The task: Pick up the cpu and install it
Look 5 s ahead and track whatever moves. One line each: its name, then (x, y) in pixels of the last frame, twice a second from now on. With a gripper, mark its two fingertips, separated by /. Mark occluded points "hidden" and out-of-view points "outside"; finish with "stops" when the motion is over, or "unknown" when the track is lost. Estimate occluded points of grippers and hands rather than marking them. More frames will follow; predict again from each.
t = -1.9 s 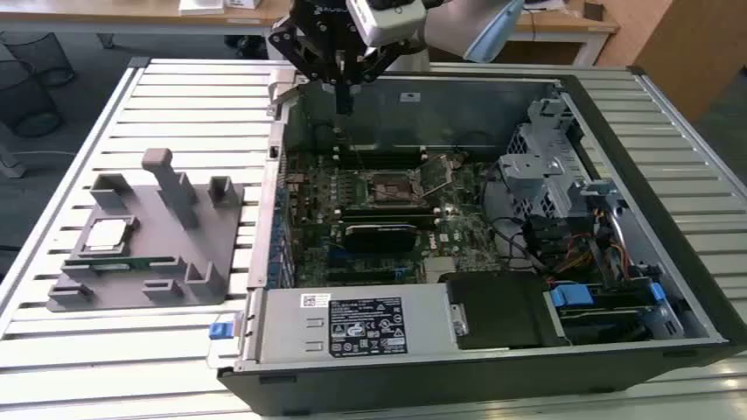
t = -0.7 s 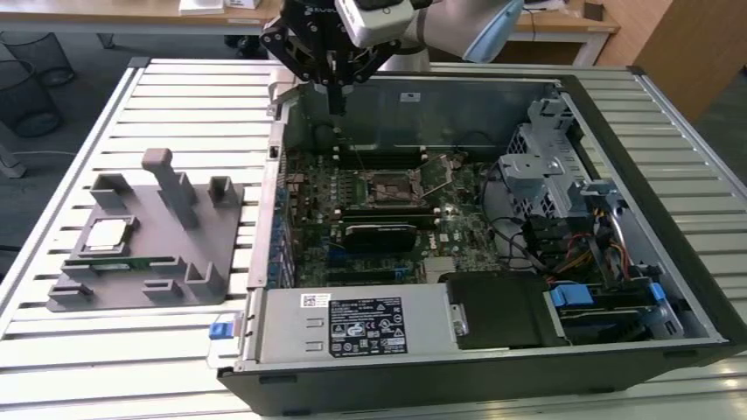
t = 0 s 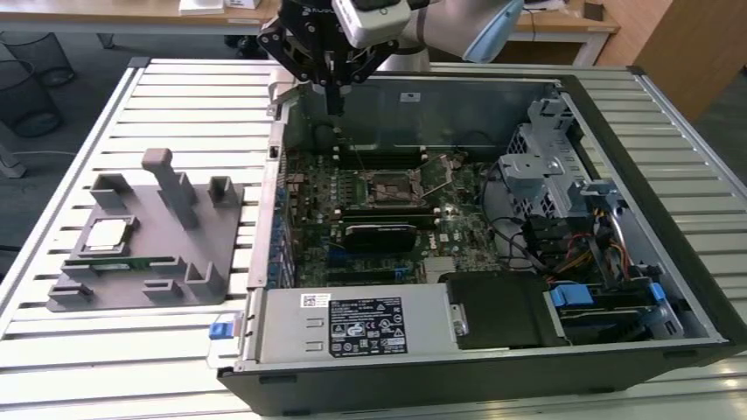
gripper: (335, 122)/(334, 122) (334, 122)/(334, 122) (333, 122)/(332, 122) (331, 122)/(330, 122) (329, 122)/(328, 122) (327, 123)/(326, 123) (325, 123)/(325, 123) (324, 123)/(324, 123) (322, 123)/(322, 123) stops

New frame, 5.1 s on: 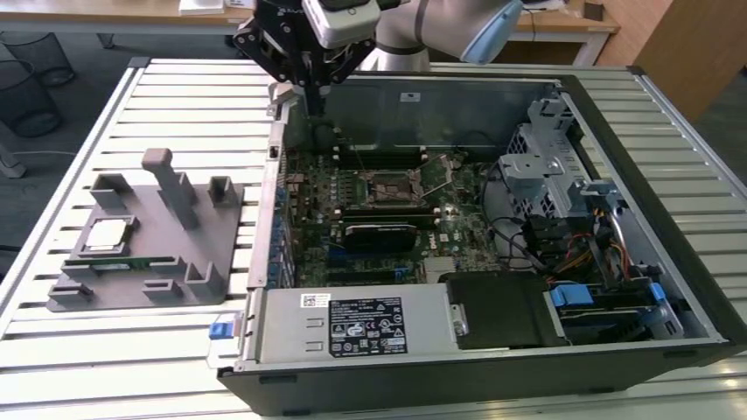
gripper: (317, 123)/(316, 123) (314, 123)/(314, 123) (312, 123)/(311, 123) (310, 123)/(309, 123) (308, 123)/(307, 123) (306, 123)/(305, 123) (304, 123)/(303, 123) (302, 124)/(302, 124) (300, 124)/(300, 124) stops

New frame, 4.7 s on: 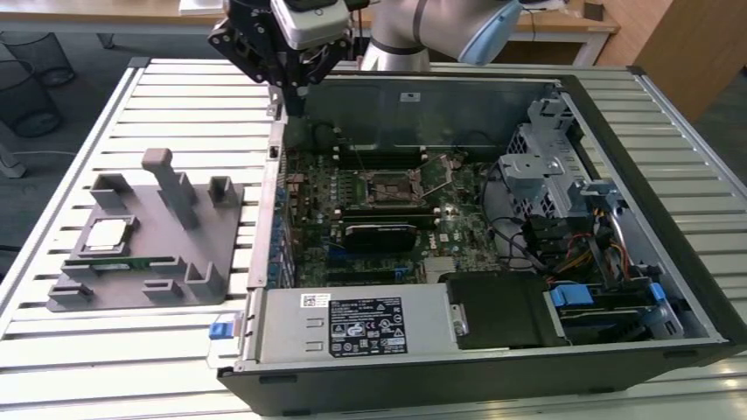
gripper: (297, 124)/(296, 124) (295, 124)/(294, 124) (293, 124)/(292, 124) (290, 124)/(290, 124) (287, 125)/(287, 125) (284, 125)/(284, 125) (281, 125)/(280, 125) (277, 125)/(276, 125) (272, 125)/(271, 125) (267, 125)/(267, 125) (262, 126)/(262, 126)

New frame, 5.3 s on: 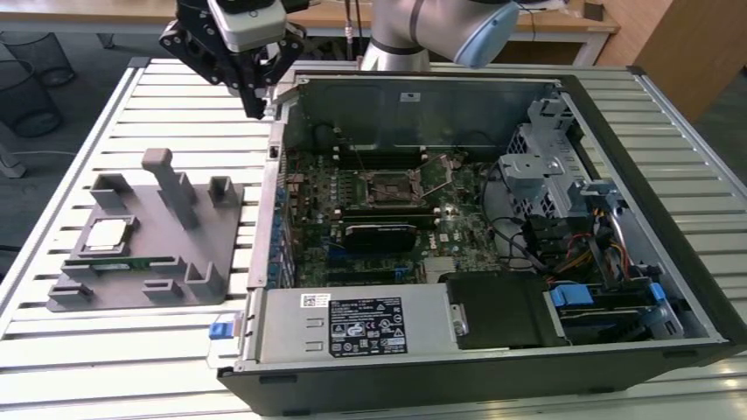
gripper: (259, 126)/(259, 126) (254, 126)/(253, 126) (245, 126)/(244, 126) (234, 126)/(233, 126) (226, 126)/(225, 126) (219, 127)/(218, 127) (213, 127)/(213, 127) (208, 127)/(207, 127) (203, 127)/(202, 127) (197, 127)/(197, 127) (192, 127)/(192, 127)

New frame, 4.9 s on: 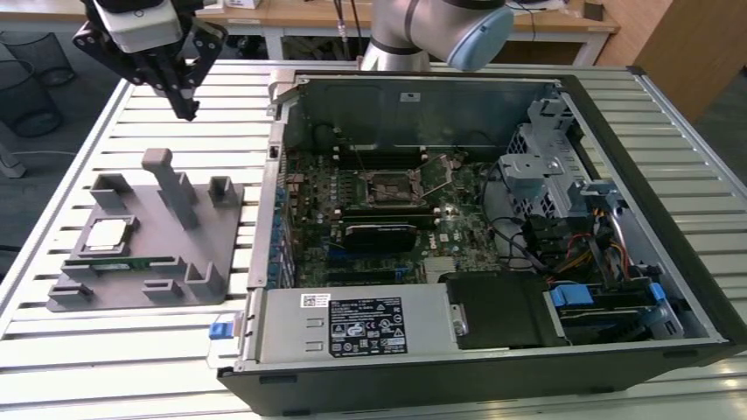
gripper: (193, 127)/(193, 127) (189, 127)/(188, 127) (184, 128)/(184, 128) (180, 128)/(179, 128) (175, 128)/(175, 128) (171, 128)/(171, 128) (168, 128)/(167, 128) (164, 129)/(163, 129) (161, 129)/(160, 129) (157, 129)/(157, 129) (154, 129)/(153, 129)

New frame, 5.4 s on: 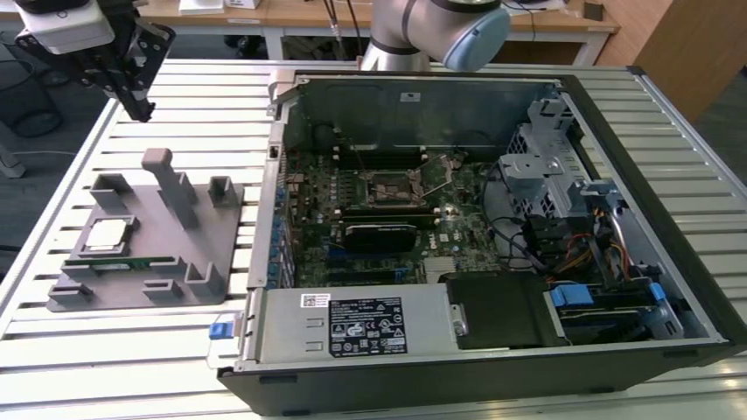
gripper: (151, 129)/(150, 129) (147, 129)/(147, 129) (144, 129)/(143, 129) (138, 130)/(138, 130) (133, 130)/(133, 130) (126, 130)/(126, 130) (117, 131)/(116, 131) (106, 132)/(105, 132) (90, 133)/(89, 133) (74, 135)/(74, 135) (64, 139)/(63, 139)

